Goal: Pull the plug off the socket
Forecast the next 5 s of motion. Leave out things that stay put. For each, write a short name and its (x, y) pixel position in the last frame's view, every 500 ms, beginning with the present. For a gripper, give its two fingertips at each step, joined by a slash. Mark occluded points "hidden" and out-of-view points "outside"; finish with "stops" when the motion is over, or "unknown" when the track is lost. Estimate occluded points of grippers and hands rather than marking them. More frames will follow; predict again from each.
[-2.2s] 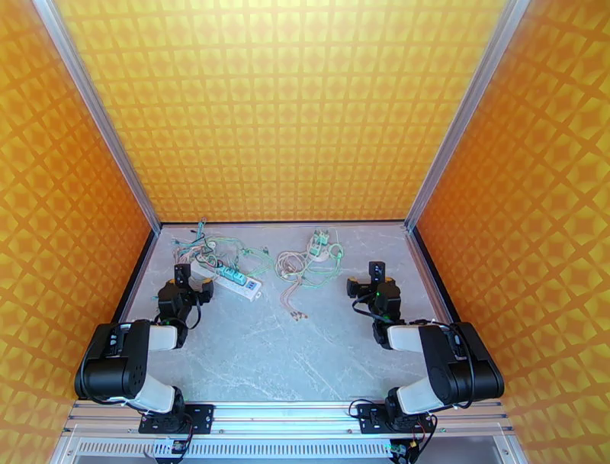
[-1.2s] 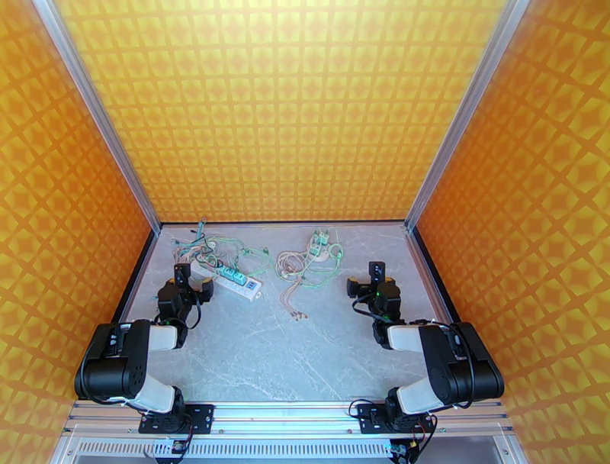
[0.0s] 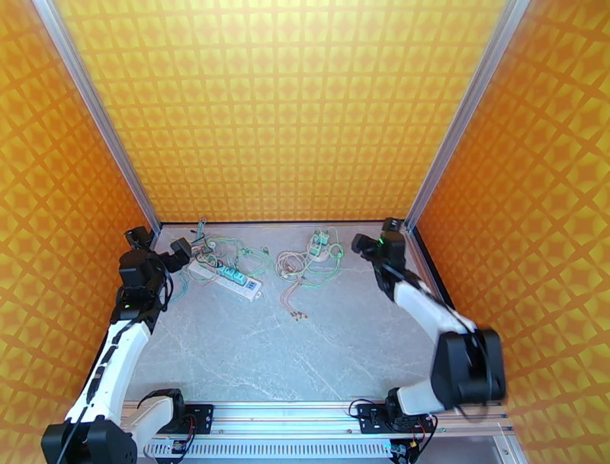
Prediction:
round pink power socket: (319, 249) (319, 249) (319, 249) (320, 252) (321, 255) (320, 259) (315, 272) (311, 285) (308, 293) (307, 294) (293, 307)
light green plug: (315, 251) (315, 251) (315, 251) (315, 253) (315, 254) (315, 259) (315, 273) (315, 287) (315, 295) (315, 295) (297, 311)
left gripper: (158, 259)/(192, 247) (162, 260)/(195, 249) (166, 262)/(198, 250) (168, 260)/(200, 249) (170, 258)/(202, 248) (174, 257)/(207, 248) (188, 257)/(221, 251) (202, 257)/(235, 253) (215, 257)/(250, 255) (224, 259)/(260, 259) (231, 266)/(267, 268)
right gripper: (353, 242)/(384, 249) (339, 241)/(366, 246) (326, 240)/(347, 242) (326, 249)/(341, 250) (325, 259)/(336, 258) (325, 269)/(331, 268) (322, 284)/(329, 283) (320, 299)/(326, 299) (322, 295)/(334, 295) (320, 274)/(331, 274) (302, 288)/(310, 286)

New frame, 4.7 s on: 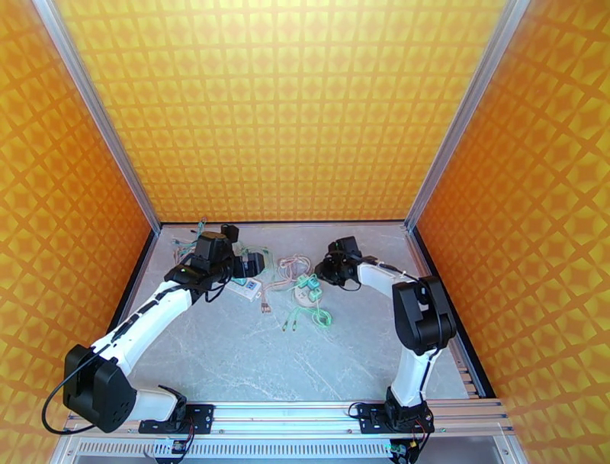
round pink power socket: (307, 294) (284, 316) (285, 317) hidden hidden hidden (285, 319) stops
light green plug: (315, 295) (286, 322) (286, 322) hidden hidden hidden hidden hidden hidden hidden hidden
left gripper: (227, 261)/(262, 261) (234, 270)/(270, 272) (247, 300)/(281, 303) (261, 311)/(292, 316) (269, 311)/(295, 318) (273, 313)/(291, 321) stops
right gripper: (315, 270)/(324, 269) (294, 300)/(300, 297) (304, 301)/(312, 300) (309, 306)/(318, 305) (310, 309)/(318, 308) (306, 308)/(314, 307) (296, 308)/(302, 306) stops

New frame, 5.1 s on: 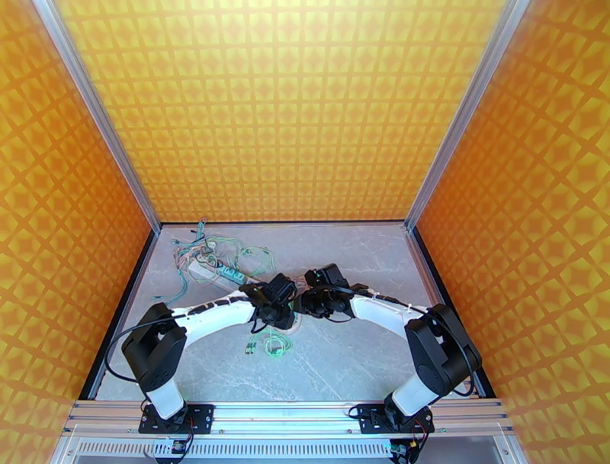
left gripper: (276, 316)/(289, 322) (277, 318)/(290, 325) (273, 318)/(284, 324) (273, 318)/(284, 324) (273, 319)/(285, 325) (269, 317)/(280, 322) (260, 312)/(272, 317) (250, 310)/(261, 314) (232, 323)/(243, 326) (223, 341)/(237, 342) (214, 337)/(245, 329)

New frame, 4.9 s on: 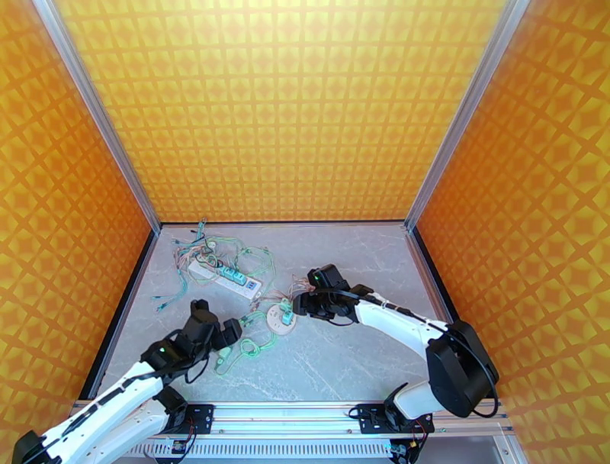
left gripper: (210, 340)/(240, 329) (233, 326)/(266, 326) (256, 317)/(287, 323) (272, 315)/(293, 323) (274, 322)/(287, 329) (273, 328)/(284, 333) stops
right gripper: (293, 306)/(300, 305) (300, 306)/(308, 305) (304, 308)/(312, 306) (305, 310)/(314, 308) (300, 313)/(309, 310) (294, 312)/(305, 307) (293, 316)/(303, 306) (295, 326)/(300, 307) (290, 326)/(295, 307) (288, 326)/(291, 306) (286, 325)/(289, 306)

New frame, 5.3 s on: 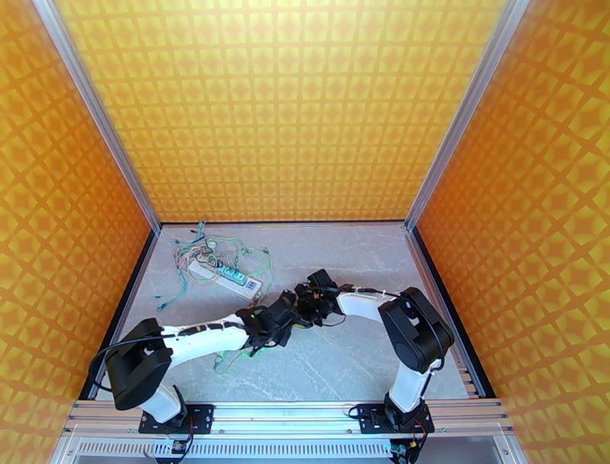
round pink power socket: hidden (272, 331) hidden hidden hidden hidden (272, 332) (273, 333) (274, 333) (284, 332) (305, 331)
left gripper: (272, 330)/(283, 337) (269, 330)/(280, 335) (272, 332)/(283, 339) (267, 332)/(278, 338) (268, 332)/(280, 339) (271, 333)/(282, 340) (269, 330)/(280, 336) (272, 330)/(283, 337) (272, 330)/(284, 337) (282, 328)/(294, 335) (302, 327)/(315, 333)
right gripper: (285, 325)/(288, 306) (282, 325)/(285, 307) (282, 325)/(285, 307) (280, 327)/(283, 309) (280, 327)/(283, 309) (280, 327)/(283, 309) (279, 327)/(282, 309) (280, 327)/(283, 310) (282, 327)/(284, 310) (295, 325)/(296, 310) (319, 319)/(322, 306)

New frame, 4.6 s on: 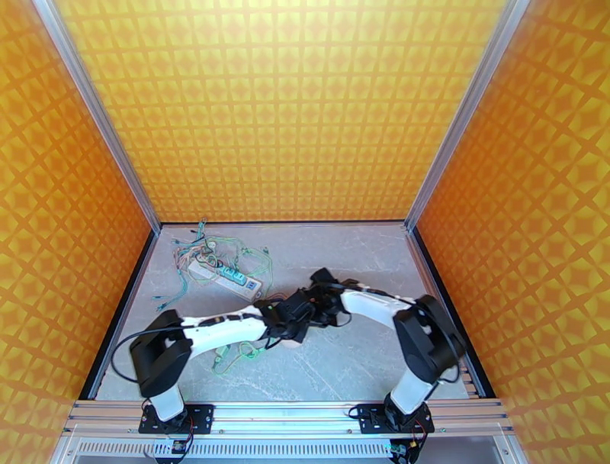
round pink power socket: (291, 331) (309, 330) (308, 330) (308, 330) (308, 330) (308, 329) (308, 328) (315, 328) stops
left gripper: (289, 327)/(300, 334) (305, 327)/(318, 332) (296, 319)/(327, 327) (249, 304)/(284, 305) (262, 306)/(287, 318) (276, 307)/(292, 327) (293, 302)/(304, 320) (302, 306)/(309, 322) stops
right gripper: (302, 324)/(304, 309) (323, 318)/(326, 305) (328, 318)/(331, 304) (307, 333)/(317, 316) (304, 331)/(318, 318) (303, 329)/(319, 320) (308, 329)/(321, 320) (313, 329)/(326, 319) stops

